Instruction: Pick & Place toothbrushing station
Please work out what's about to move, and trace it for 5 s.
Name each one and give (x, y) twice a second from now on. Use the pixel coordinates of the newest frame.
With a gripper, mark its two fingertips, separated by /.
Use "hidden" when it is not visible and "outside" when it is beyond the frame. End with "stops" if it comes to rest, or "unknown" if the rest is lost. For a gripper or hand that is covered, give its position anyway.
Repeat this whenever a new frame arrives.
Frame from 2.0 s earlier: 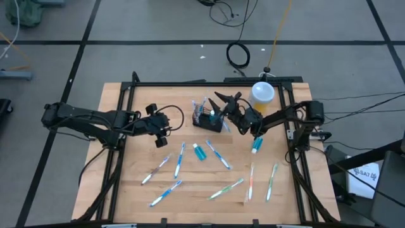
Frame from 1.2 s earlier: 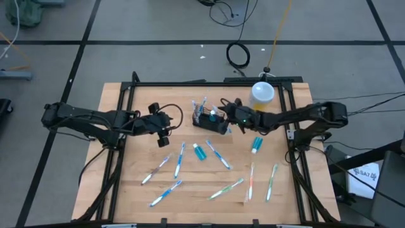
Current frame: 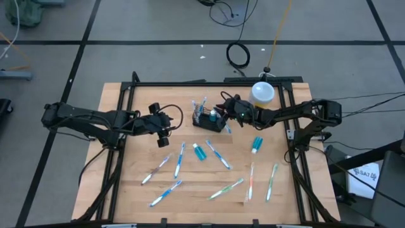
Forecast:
light blue toothbrush: (222, 119) (222, 115) (220, 110) (219, 110) (217, 111) (217, 113) (218, 113) (220, 114) stops
robot's right gripper: (214, 108)/(215, 106) (213, 102)/(213, 102) (213, 95)/(213, 95) (212, 95)/(212, 95) (212, 99)/(212, 99) (212, 103)/(212, 103) (215, 104)/(215, 104) (219, 105)/(219, 105) (218, 109)/(218, 109) (218, 111)/(218, 111) (216, 113)/(220, 110)

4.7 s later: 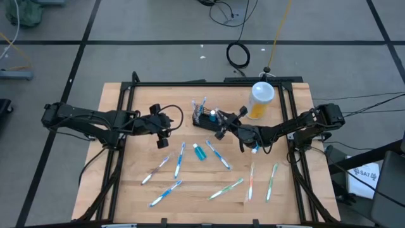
blue and white toothbrush: (218, 155) (218, 155) (218, 155) (218, 155) (218, 155) (219, 155) (220, 155) (218, 152) (212, 135) (208, 115) (214, 113)
robot's right gripper: (218, 112)/(219, 111) (215, 117)/(219, 111) (216, 131)/(220, 124) (218, 149)/(221, 143) (207, 152)/(210, 147) (208, 145)/(211, 140) (212, 148)/(215, 144) (210, 146)/(210, 146) (210, 124)/(210, 124) (206, 105)/(206, 105) (215, 104)/(215, 104)

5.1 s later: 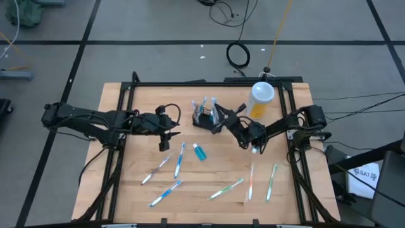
robot's left gripper: (180, 124)/(181, 132) (180, 124)/(181, 132) (180, 124)/(181, 132) (180, 124)/(181, 132) (180, 124)/(181, 132) (180, 124)/(181, 132) (180, 124)/(181, 132) (180, 124)/(181, 132) (180, 124)/(181, 132) (180, 125)/(181, 132) (178, 139)/(181, 144)
robot's right gripper: (215, 104)/(215, 104) (219, 103)/(219, 103) (221, 96)/(221, 96) (220, 97)/(220, 97) (216, 108)/(216, 108) (218, 111)/(218, 111) (217, 114)/(217, 114) (216, 118)/(216, 118) (217, 117)/(220, 114) (221, 114)/(228, 109) (220, 122)/(226, 114)

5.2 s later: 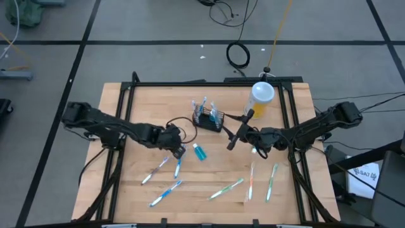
blue and white toothbrush: (180, 160) (180, 159) (179, 155) (182, 138) (192, 111) (197, 95) (191, 84) (197, 90) (197, 97) (196, 100) (196, 103)
robot's left gripper: (176, 141)/(180, 145) (178, 146)/(183, 150) (181, 147)/(181, 147) (189, 124)/(189, 124) (192, 99)/(192, 99) (199, 90)/(199, 91) (188, 76)/(188, 76) (197, 83)/(197, 83) (198, 90)/(198, 90) (198, 91)/(198, 92) (196, 94)/(197, 95)

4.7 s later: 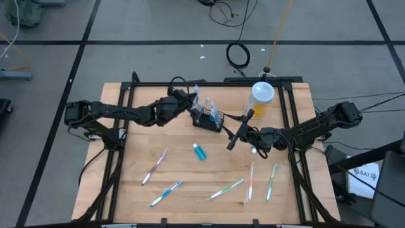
blue and white toothbrush: (196, 101) (196, 104) (197, 108) (197, 111) (197, 112) (197, 113) (196, 113) stops
robot's left gripper: (197, 93)/(197, 93) (197, 98)/(197, 98) (197, 102)/(198, 103) (196, 104)/(196, 104) (197, 103)/(197, 104) (193, 107)/(194, 107) (194, 104)/(196, 107) (190, 97)/(194, 102) (174, 115)/(177, 121) (155, 144)/(158, 149) (163, 146)/(166, 151)

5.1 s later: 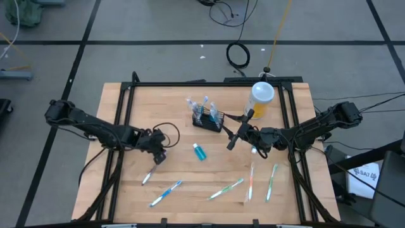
purple and white toothbrush: (154, 168) (154, 168) (154, 168) (154, 168) (163, 151) (172, 134) (175, 132) (178, 129) (183, 127) stops
robot's left gripper: (163, 146)/(166, 151) (163, 146)/(166, 151) (160, 155)/(163, 160) (159, 156)/(162, 161) (164, 155)/(164, 155) (177, 129)/(177, 129) (166, 117)/(166, 117) (175, 123)/(175, 124) (183, 123)/(183, 123) (187, 125)/(187, 126) (188, 126)/(188, 128)
robot's right gripper: (220, 123)/(225, 115) (220, 123)/(225, 115) (220, 123)/(225, 115) (220, 123)/(225, 115) (220, 123)/(225, 115) (217, 127)/(221, 119) (199, 131)/(200, 128) (184, 136)/(184, 136) stops

